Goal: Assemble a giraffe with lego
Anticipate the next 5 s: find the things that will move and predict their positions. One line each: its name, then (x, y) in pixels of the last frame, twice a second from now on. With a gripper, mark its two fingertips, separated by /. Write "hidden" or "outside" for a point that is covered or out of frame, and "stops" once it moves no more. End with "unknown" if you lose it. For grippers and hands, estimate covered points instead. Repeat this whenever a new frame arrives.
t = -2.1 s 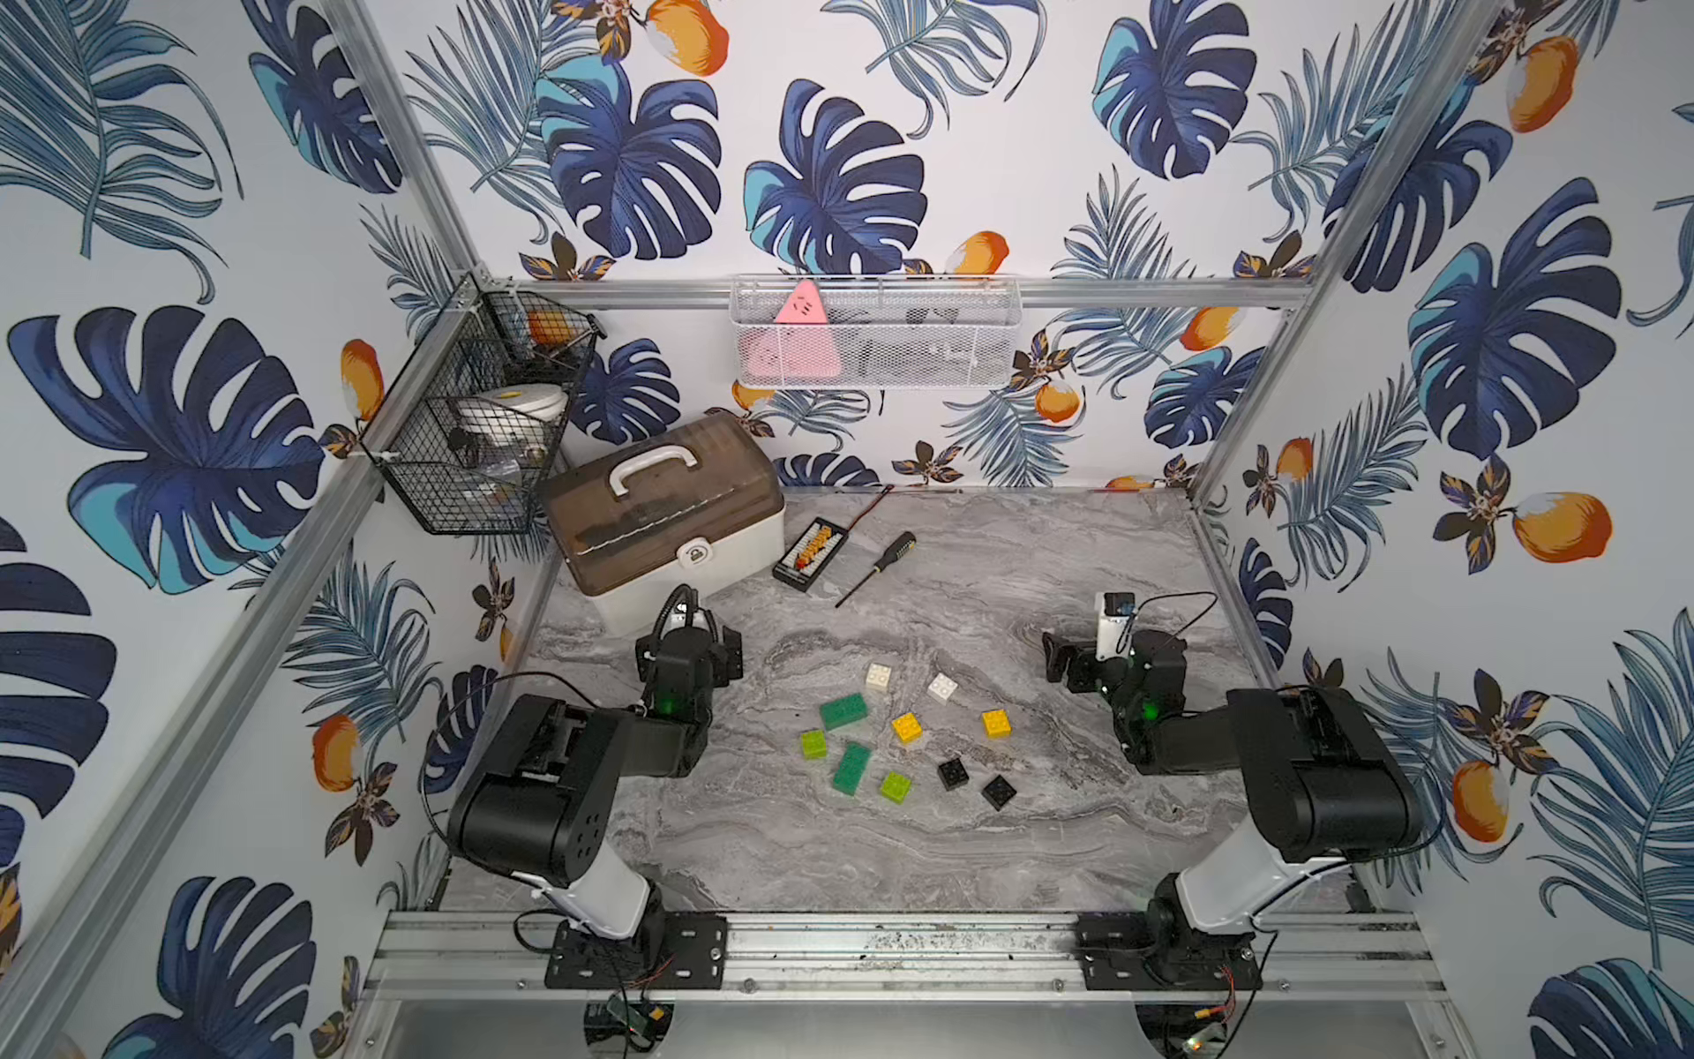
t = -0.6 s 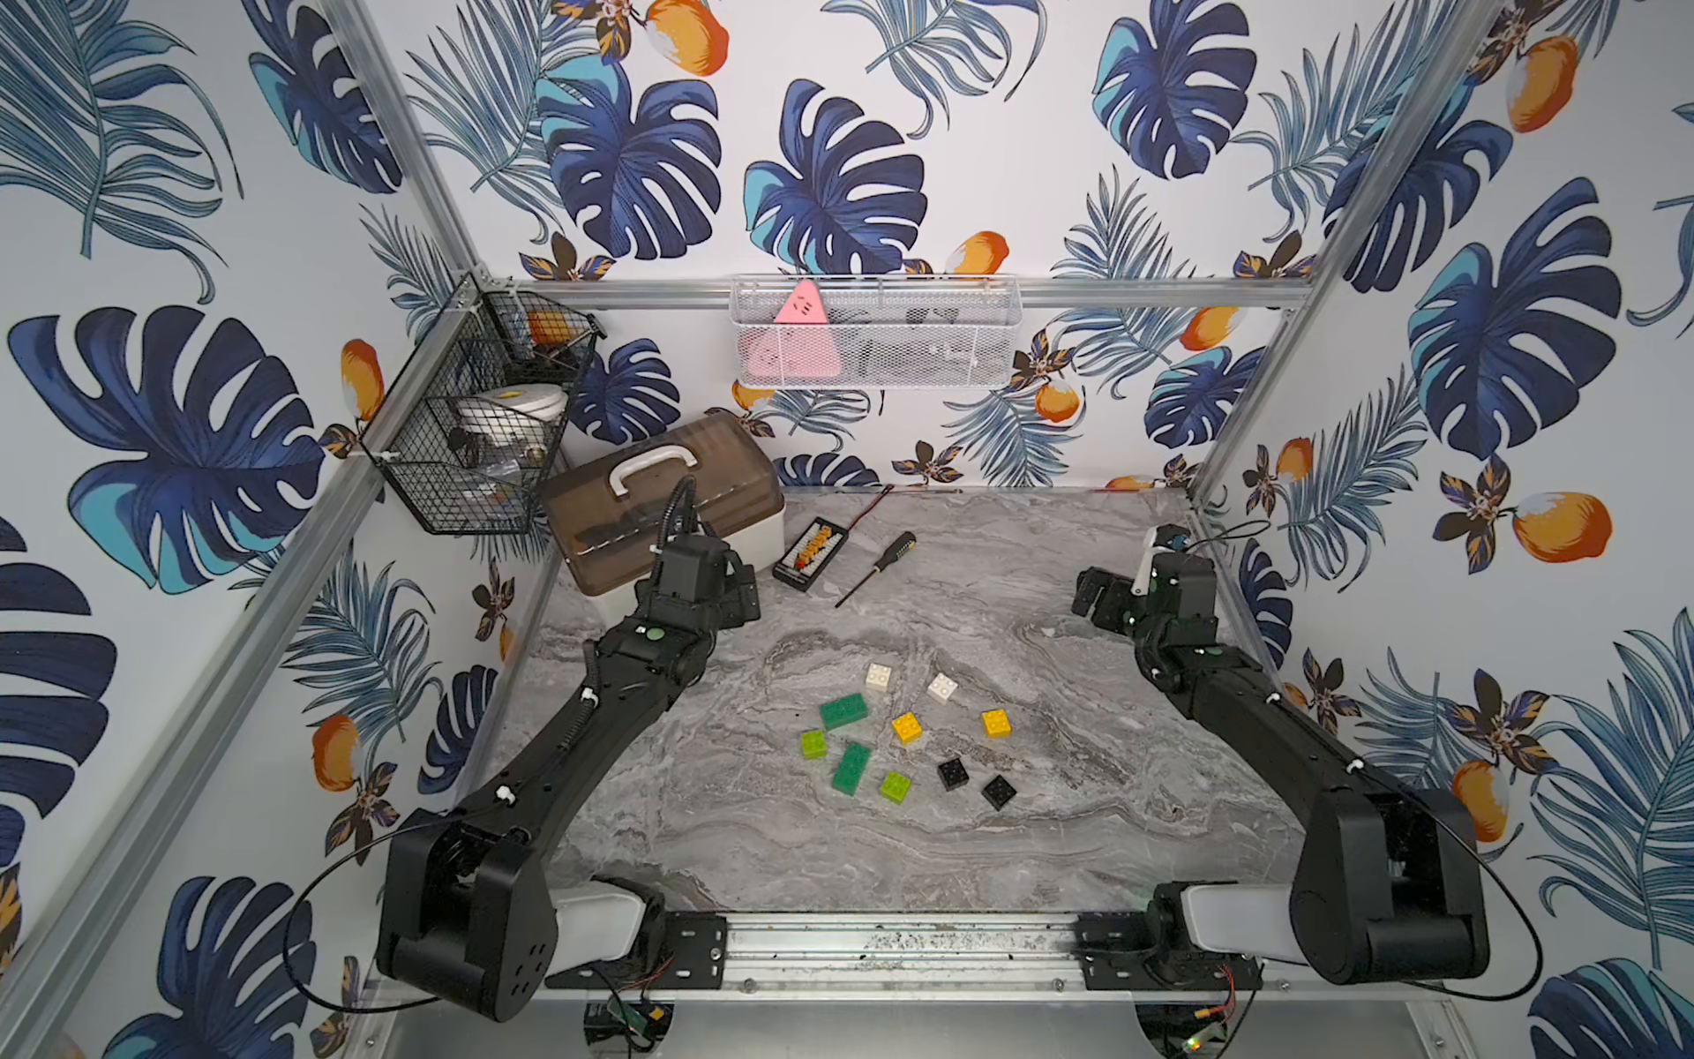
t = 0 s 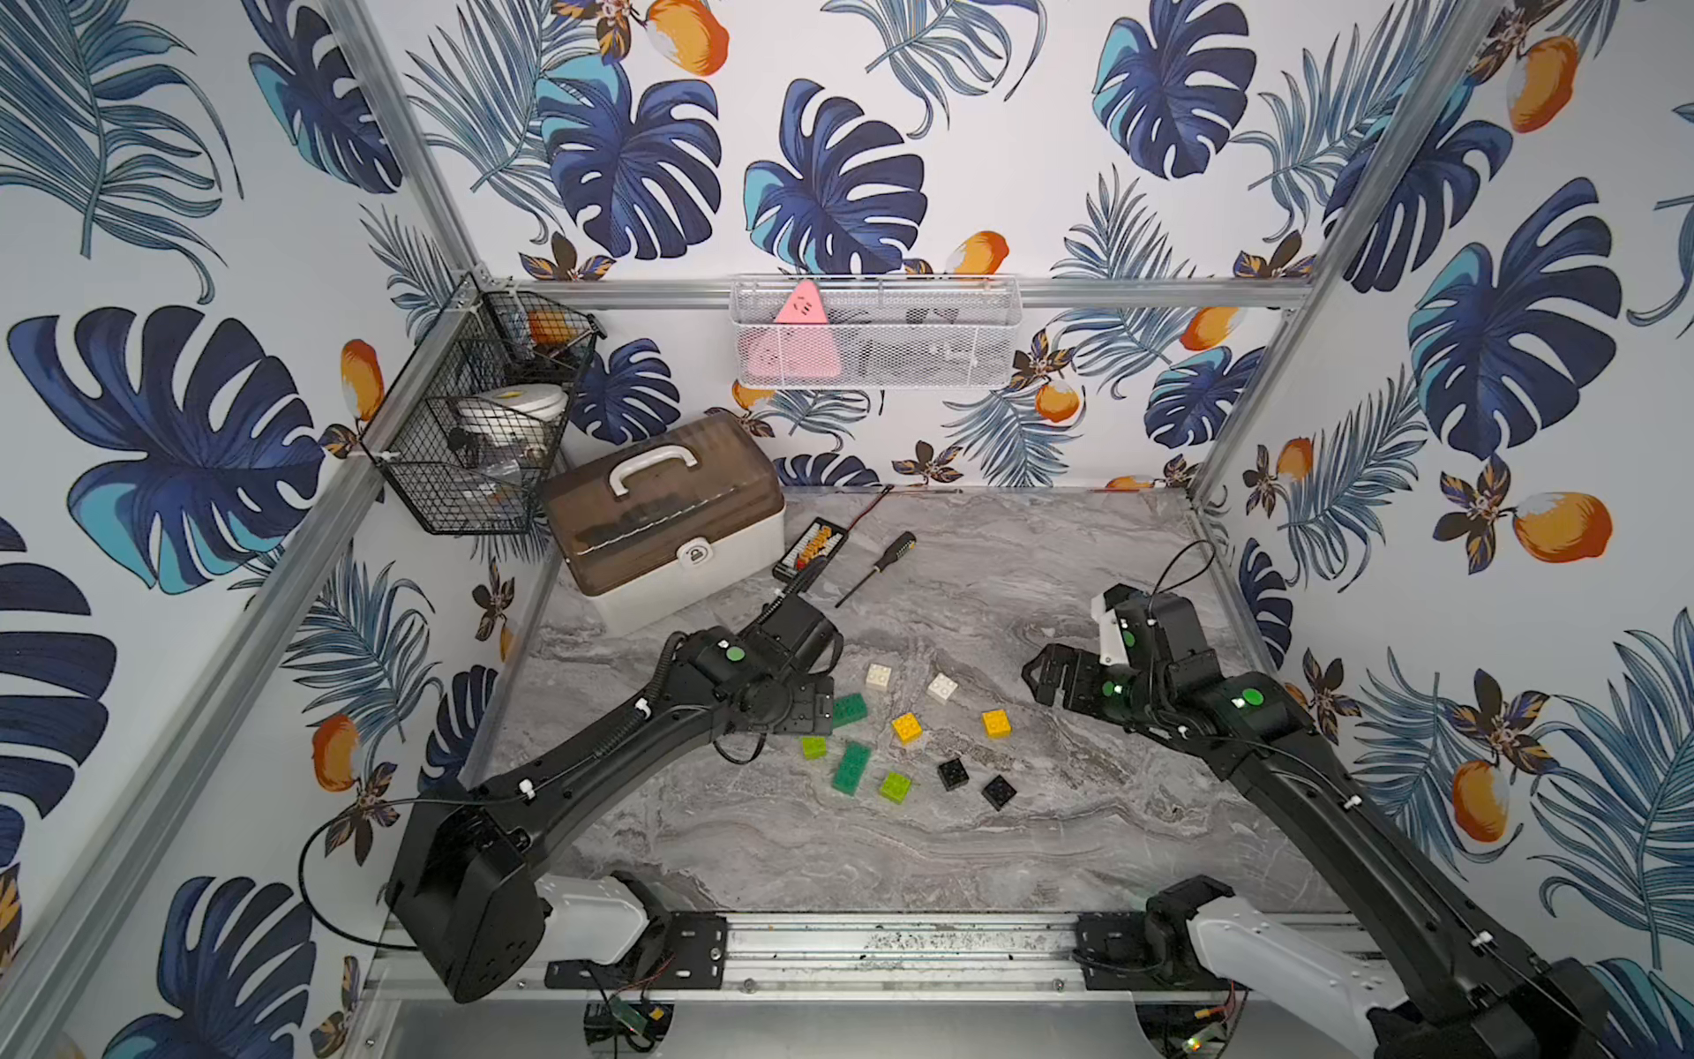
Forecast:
robot's left gripper: (744, 709)/(817, 710) (817, 686)/(886, 689) (847, 665)/(907, 672) (852, 674)/(892, 680) (866, 676)/(884, 679) (922, 679)/(941, 690) (945, 669)/(961, 683) (939, 675)/(955, 689) stops

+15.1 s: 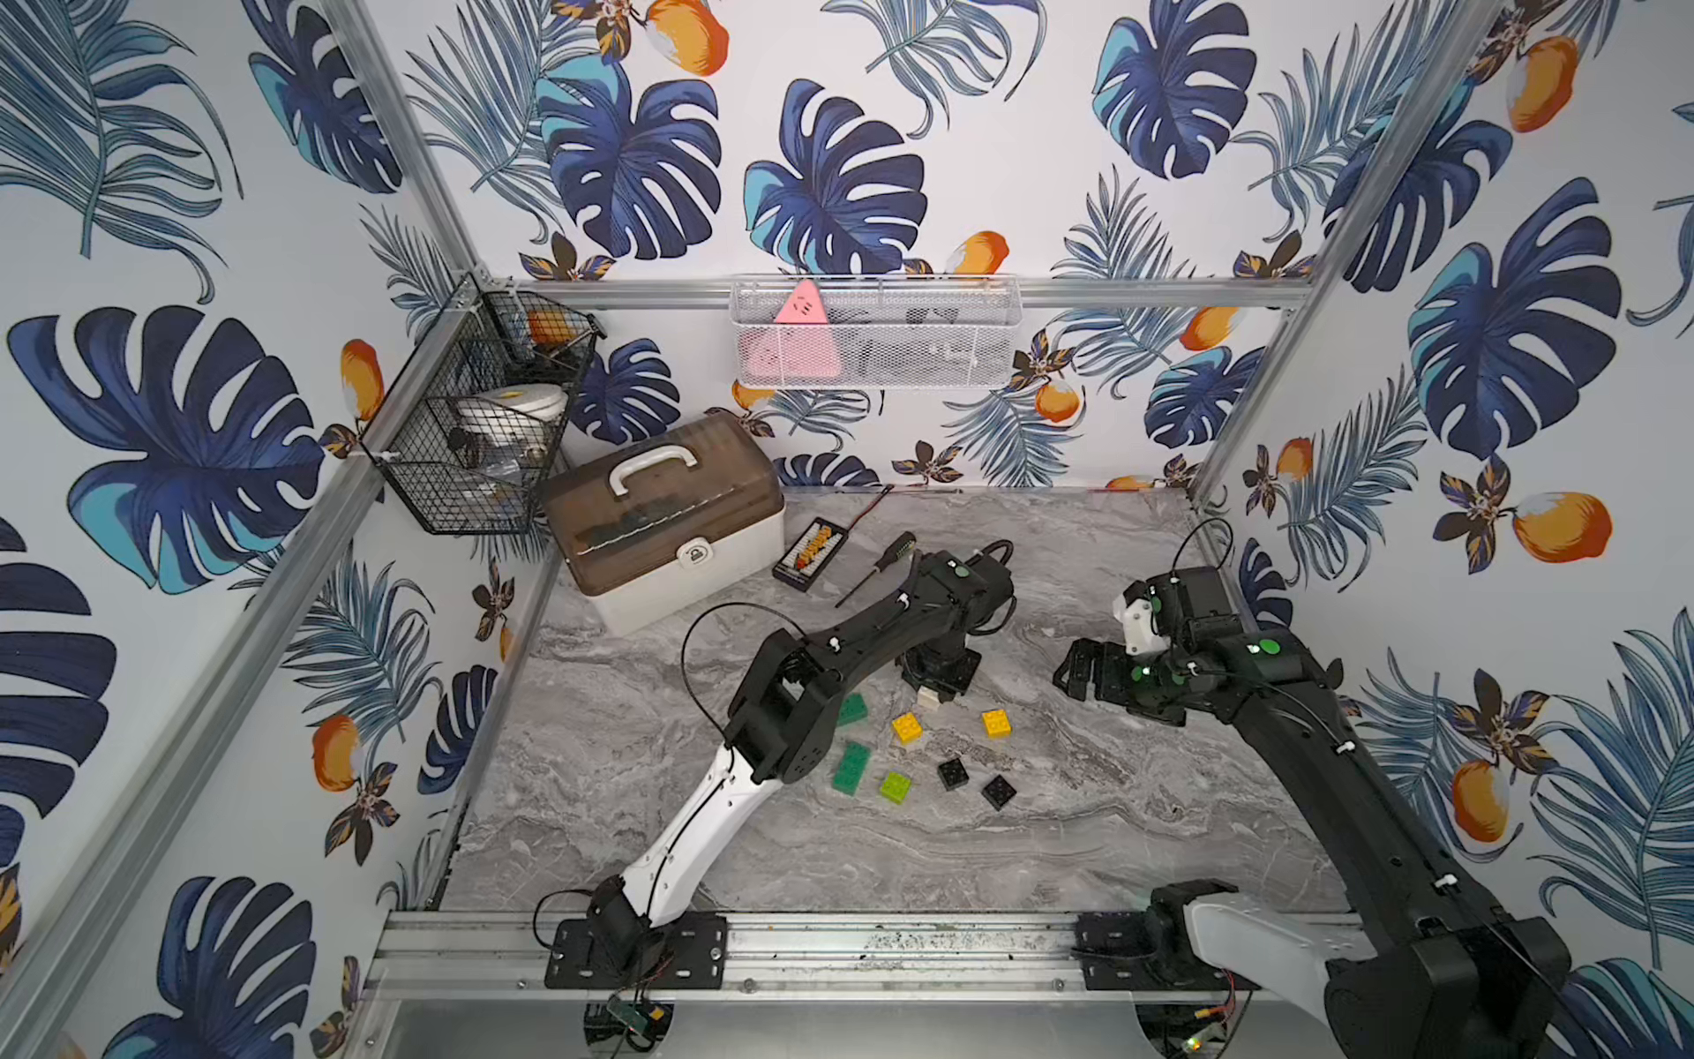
robot's left gripper: (919, 692)/(939, 701) (918, 694)/(938, 701) (916, 695)/(937, 701) (907, 693)/(927, 700) (895, 694)/(915, 702) (895, 692)/(916, 700) (886, 681)/(918, 692) stops

